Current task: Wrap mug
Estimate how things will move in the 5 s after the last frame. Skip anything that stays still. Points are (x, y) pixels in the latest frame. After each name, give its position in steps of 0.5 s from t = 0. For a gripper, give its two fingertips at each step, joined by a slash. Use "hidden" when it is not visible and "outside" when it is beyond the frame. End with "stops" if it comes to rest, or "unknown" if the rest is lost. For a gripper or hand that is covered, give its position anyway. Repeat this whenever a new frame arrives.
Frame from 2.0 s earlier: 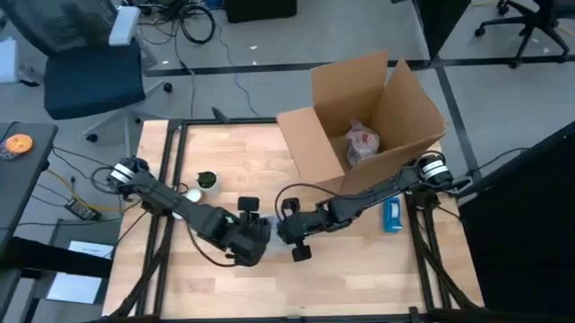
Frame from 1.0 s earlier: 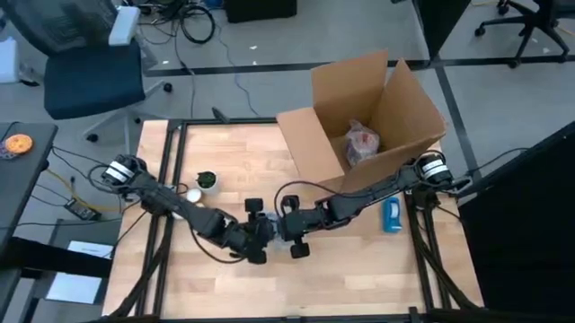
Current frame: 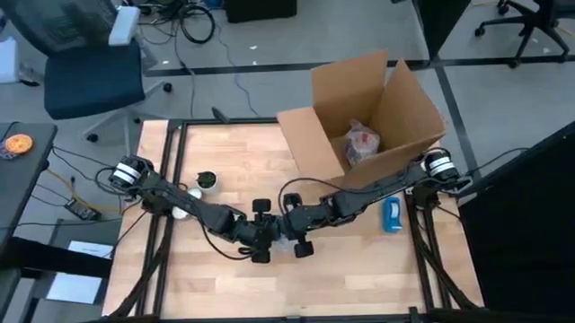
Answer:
bubble-wrapped mug: (281, 233) (274, 234) (272, 234) (289, 240) (309, 241) (314, 243) (315, 246) (312, 246) (315, 244) (318, 243) (321, 241)
left gripper: (284, 230)/(284, 233) (268, 224)/(268, 229) (258, 224)/(257, 233) (272, 231)/(270, 242) (284, 234)/(283, 245) (288, 241)/(287, 252) (290, 249)/(289, 259) (288, 246)/(286, 256) (286, 244)/(285, 254) stops
right gripper: (278, 228)/(279, 233) (277, 228)/(279, 233) (277, 227)/(279, 233) (284, 232)/(286, 237) (301, 236)/(304, 241) (304, 239)/(308, 244) (304, 241)/(307, 248) (298, 244)/(302, 251) (300, 240)/(304, 248) (304, 240)/(307, 248) (306, 237)/(309, 245)

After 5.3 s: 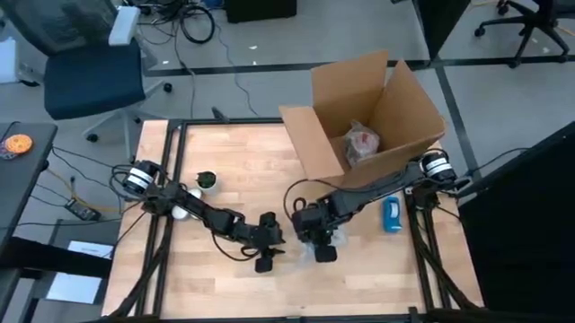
right gripper: (306, 234)/(310, 242) (311, 242)/(314, 251) (305, 242)/(308, 252) (303, 240)/(307, 251) (301, 238)/(305, 249) (299, 237)/(303, 249) (296, 244)/(300, 257) (298, 235)/(302, 248) (300, 228)/(304, 240) stops

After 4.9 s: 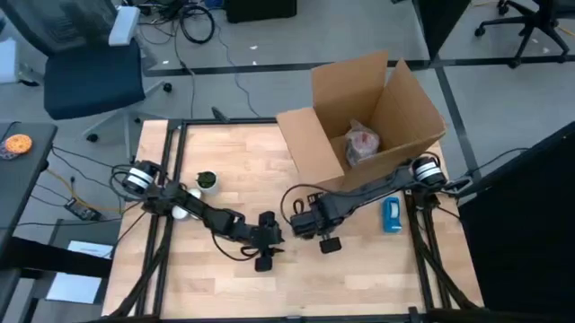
bubble-wrapped mug: hidden hidden (336, 213) (333, 214) (328, 217) (323, 220) (318, 224) (314, 227) (316, 223) stops
left gripper: (285, 240)/(284, 251) (284, 241)/(283, 252) (283, 241)/(283, 252) (281, 240)/(281, 251) (276, 238)/(276, 248) (272, 236)/(272, 246) (267, 230)/(268, 239) stops

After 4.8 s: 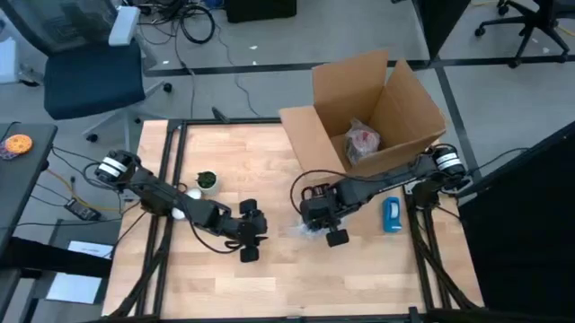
bubble-wrapped mug: (316, 223) (313, 223) (317, 222) (314, 224) (311, 224) (308, 228) (308, 244) (309, 254) stops
left gripper: (267, 230)/(268, 239) (268, 229)/(269, 238) (268, 228)/(269, 237) (270, 226)/(271, 237) (284, 230)/(285, 241) (290, 226)/(290, 237) (292, 222)/(292, 232) stops
right gripper: (309, 219)/(314, 231) (304, 223)/(308, 234) (300, 223)/(305, 234) (313, 229)/(316, 240) (308, 226)/(312, 237) (303, 225)/(308, 236) (301, 232)/(307, 242) (300, 238)/(307, 246) (303, 241)/(310, 249) (306, 245)/(313, 252) (307, 245)/(315, 253)

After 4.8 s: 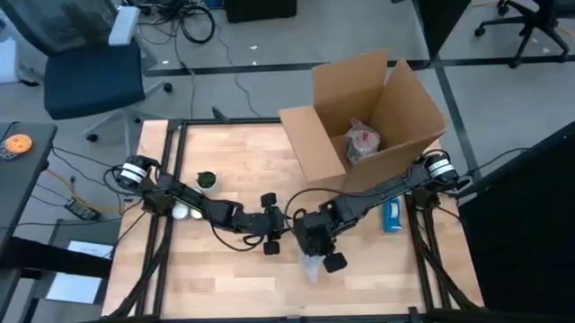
bubble-wrapped mug: (311, 253) (311, 254) (311, 254) (310, 253) (310, 253) (309, 252) (308, 250) (305, 246) (304, 248) (303, 257) (301, 266)
right gripper: (307, 247)/(314, 254) (307, 243)/(315, 250) (307, 241)/(315, 248) (305, 243)/(314, 250) (305, 244)/(312, 251) (305, 244)/(311, 250) (305, 245)/(309, 250) (304, 247)/(308, 252) (306, 250)/(309, 254) (306, 257)/(309, 262) (306, 264)/(309, 269)

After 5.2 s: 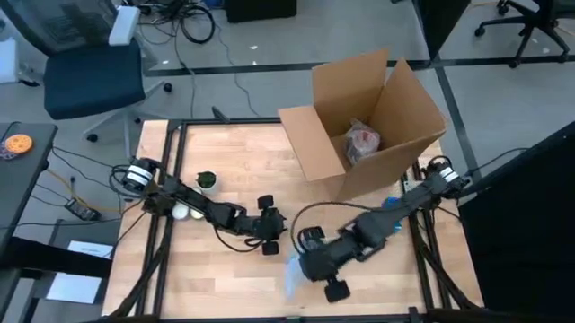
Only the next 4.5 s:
bubble-wrapped mug: (300, 269) (310, 161) (344, 127) (367, 124) (370, 145) (359, 154) (348, 160) (346, 161) (344, 165) (341, 168)
open cardboard box: (362, 128) (362, 128) (362, 128) (362, 128) (362, 129) (353, 131) (348, 134) stops
bubble-wrapped red item: (362, 143) (362, 143) (362, 143) (362, 143) hidden hidden hidden hidden hidden (349, 146)
left gripper: (287, 219)/(287, 230) (287, 215)/(290, 226) (284, 222)/(286, 232) (279, 230)/(282, 239) (278, 235)/(280, 243) (279, 236)/(282, 244) (282, 235)/(285, 244) stops
right gripper: (306, 266)/(309, 272) (321, 159)/(321, 165) (347, 123)/(349, 128) (363, 118)/(367, 122) (362, 147)/(367, 149) (356, 155)/(360, 158) (345, 155)/(355, 164) (340, 145)/(352, 157) (357, 118)/(369, 131) (375, 92)/(387, 105)

